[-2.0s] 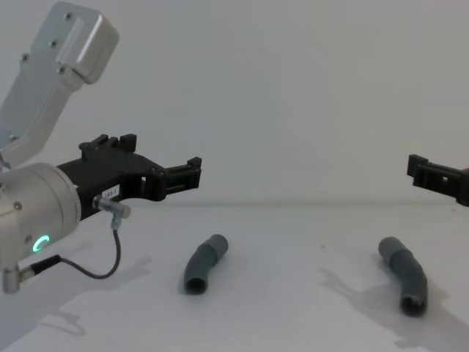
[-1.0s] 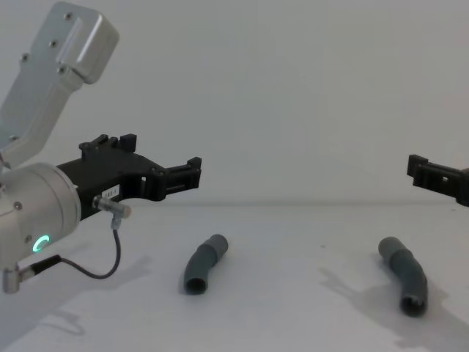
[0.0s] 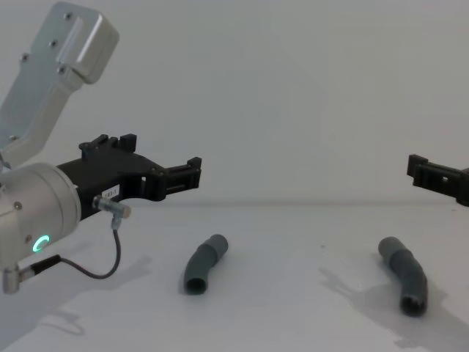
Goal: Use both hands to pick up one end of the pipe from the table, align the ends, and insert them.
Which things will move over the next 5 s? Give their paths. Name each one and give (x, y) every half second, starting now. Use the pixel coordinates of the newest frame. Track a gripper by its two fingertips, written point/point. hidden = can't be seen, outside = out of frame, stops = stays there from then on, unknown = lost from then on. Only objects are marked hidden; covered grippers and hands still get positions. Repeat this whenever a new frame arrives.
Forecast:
left gripper: (196, 171)/(130, 145) (196, 171)/(130, 145) (196, 171)/(130, 145) (196, 171)/(130, 145) (196, 171)/(130, 145) (196, 171)/(130, 145) (196, 171)/(130, 145) (195, 167)/(129, 145) (196, 165)/(131, 149) (205, 183)/(144, 168) (225, 206)/(164, 189)

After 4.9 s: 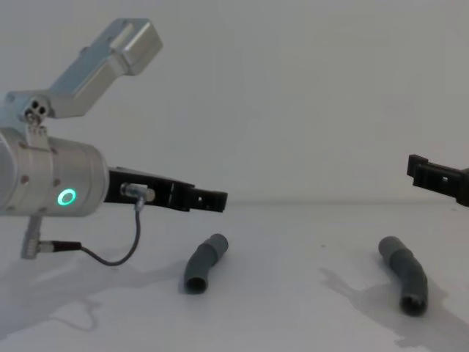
left gripper: (223, 202)/(161, 185) (236, 221)/(176, 204) (242, 236)/(184, 220) (244, 244)/(186, 228) (245, 249)/(188, 233) (246, 257)/(189, 241) (245, 260)/(190, 243) (242, 259)/(193, 246) (229, 255)/(206, 249) stops

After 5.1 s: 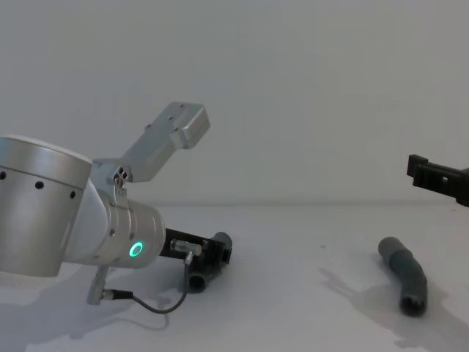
gray hose with white connector: (208, 260) (214, 246) (233, 200) (245, 163) (257, 125) (270, 87) (260, 62) (248, 59) (248, 54) stops
left gripper: (227, 254)/(209, 249) (234, 242)/(215, 235) (254, 197)/(236, 188) (266, 161)/(251, 149) (278, 125)/(265, 110) (290, 89)/(280, 70) (277, 67)/(273, 43) (265, 65)/(263, 40) (264, 61)/(261, 35) (264, 58)/(259, 32) (264, 57)/(259, 32)

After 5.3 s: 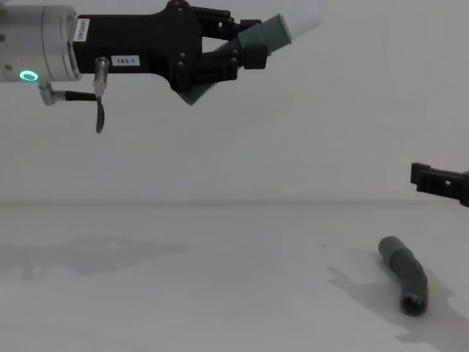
gray hose with open socket: (407, 274) (407, 274) (407, 274) (407, 274) (407, 274) (407, 274) (407, 274) (407, 273) (409, 272) (412, 270) (415, 269)
right gripper: (415, 175)/(468, 160) (406, 197)/(461, 182) (397, 217)/(455, 203) (384, 228)/(442, 214) (372, 238)/(430, 225) (368, 251)/(427, 238) (367, 261)/(426, 249) (371, 268)/(426, 255) (379, 266)/(422, 256) (385, 264)/(416, 255) (390, 262)/(410, 254)

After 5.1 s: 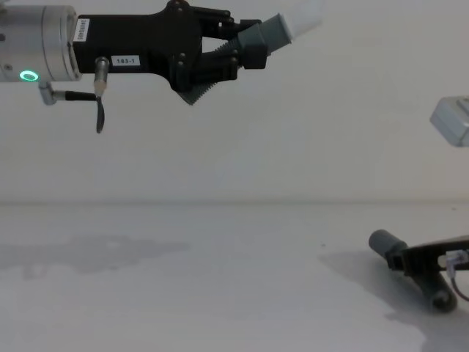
gray hose with open socket: (415, 268) (429, 231) (439, 194) (446, 159) (452, 117) (458, 70) (454, 43) (444, 29) (434, 15) (422, 9) (409, 6)
right gripper: (391, 262)/(409, 254) (404, 224)/(424, 214) (416, 191)/(435, 177) (427, 164)/(440, 144) (440, 127)/(447, 101) (454, 83)/(455, 51) (451, 57)/(448, 24) (436, 44)/(432, 13) (421, 31)/(415, 2) (407, 24)/(400, 0) (393, 18)/(385, 0)

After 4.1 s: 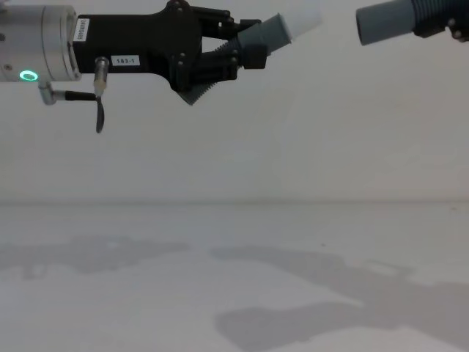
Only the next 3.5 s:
gray hose with open socket: (432, 12) (419, 9) (406, 6) (394, 3) (387, 2) (381, 2) (379, 4) (386, 9)
right gripper: (418, 29)/(412, 0) (405, 23)/(397, 0) (391, 16)/(383, 0) (377, 10)/(368, 0) (370, 8)/(362, 0) (363, 5)/(356, 0) (364, 13)/(355, 0) (371, 22)/(363, 0)

